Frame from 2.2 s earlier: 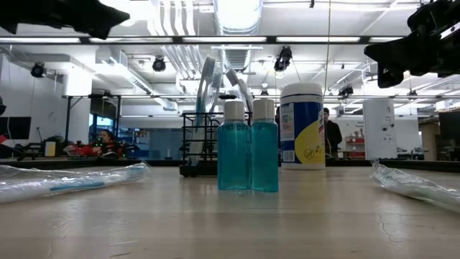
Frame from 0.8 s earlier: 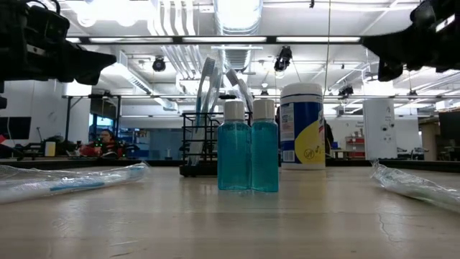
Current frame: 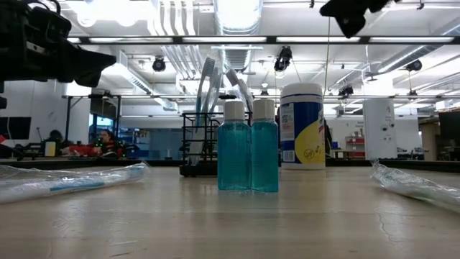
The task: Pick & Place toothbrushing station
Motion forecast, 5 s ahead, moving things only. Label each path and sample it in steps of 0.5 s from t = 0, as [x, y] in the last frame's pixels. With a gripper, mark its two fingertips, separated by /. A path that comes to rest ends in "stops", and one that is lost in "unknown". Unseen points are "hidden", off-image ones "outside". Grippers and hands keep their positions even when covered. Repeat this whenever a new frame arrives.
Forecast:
wrapped green toothbrush: [424, 188] [424, 188] [424, 188] [424, 188] [422, 188] [416, 188] [410, 189] [385, 90] hidden [357, 10] [361, 20]
robot's right gripper: [321, 11]/[321, 11] outside [387, 64]/[377, 79] [412, 122]/[411, 131] [418, 185]/[427, 181] outside/[452, 209] outside [372, 96]/[372, 96] outside outside [358, 1]/[358, 2]

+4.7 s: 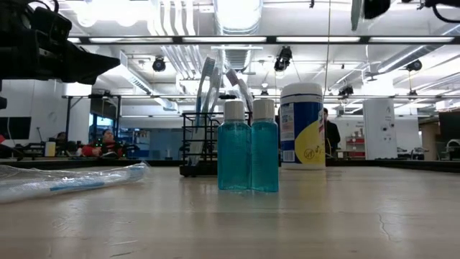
wrapped green toothbrush: [357, 10] [363, 26] [372, 38] [368, 36] [339, 10] [289, 18] [258, 41] [251, 83] [246, 105] stops
robot's right gripper: outside [366, 4]/[365, 5] [374, 24]/[373, 24] [374, 27]/[373, 27] outside outside [259, 28]/[259, 28] [246, 69]/[246, 69] [244, 100]/[244, 100] [246, 104]/[246, 104] [251, 93]/[251, 95]

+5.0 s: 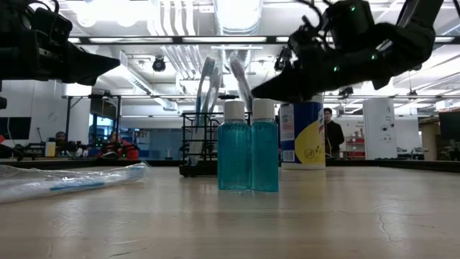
robot's left gripper: [116, 68]/[115, 67] [115, 67]/[115, 67] [116, 67]/[115, 67] [116, 68]/[115, 67] [116, 67]/[115, 67] [117, 14]/[117, 14] [140, 50]/[140, 50] [117, 94]/[117, 94] [103, 147]/[107, 141] [105, 163]/[109, 164] [88, 178]/[88, 183]
robot's right gripper: [251, 93]/[251, 95] [292, 12]/[291, 17] [355, 2]/[355, 2] [362, 32]/[362, 32] [362, 44]/[362, 44] [362, 44]/[362, 44] [361, 50]/[361, 50] [361, 54]/[361, 54] stops

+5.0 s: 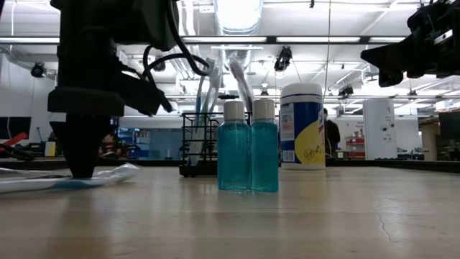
wrapped dark purple toothbrush: [63, 175] [60, 173] [71, 125] [93, 77] [121, 30] [137, 22] [106, 26] [109, 62] [112, 74] [131, 32] [169, 38]
robot's left gripper: [88, 178]/[88, 183] [78, 197]/[77, 198] [110, 128]/[110, 128] outside outside outside [104, 0]/outside [110, 41]/[109, 41] [108, 56]/[107, 56] outside [165, 12]/[165, 11]

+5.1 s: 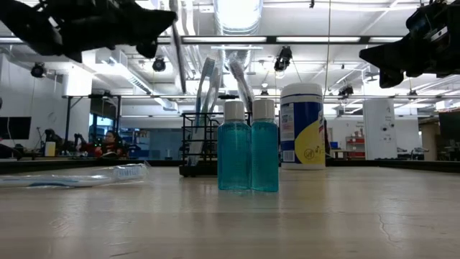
wrapped dark purple toothbrush: [177, 42] [192, 66] [199, 99] [201, 112] stops
robot's left gripper: [171, 14]/[170, 13] [186, 31]/[185, 30] [199, 65]/[198, 64] [203, 90]/[202, 90] [195, 73]/[189, 67] [159, 48]/[152, 40] [100, 18]/[100, 18] [80, 72]/[79, 71] [72, 127]/[58, 121] [74, 167]/[53, 166] [63, 196]/[48, 200]

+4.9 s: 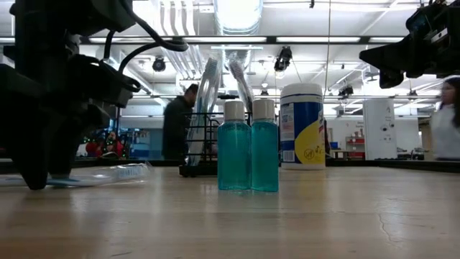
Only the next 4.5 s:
wrapped blue and white toothbrush: [66, 179] [57, 141] [68, 75] [90, 15] [85, 28] hidden hidden hidden hidden [316, 13]
robot's left gripper: [66, 192]/[47, 198] [65, 178]/[62, 178] [113, 41]/[112, 41] outside [83, 7]/[82, 7] [84, 42]/[83, 42] [88, 33]/[87, 32] outside outside outside
robot's right gripper: [360, 55]/[360, 55] [360, 55]/[360, 55] [360, 55]/[360, 55] [360, 55]/[360, 55] [360, 55]/[360, 55] [360, 55]/[360, 55] [360, 55]/[360, 55] [360, 45]/[360, 45] [362, 36]/[362, 36] outside

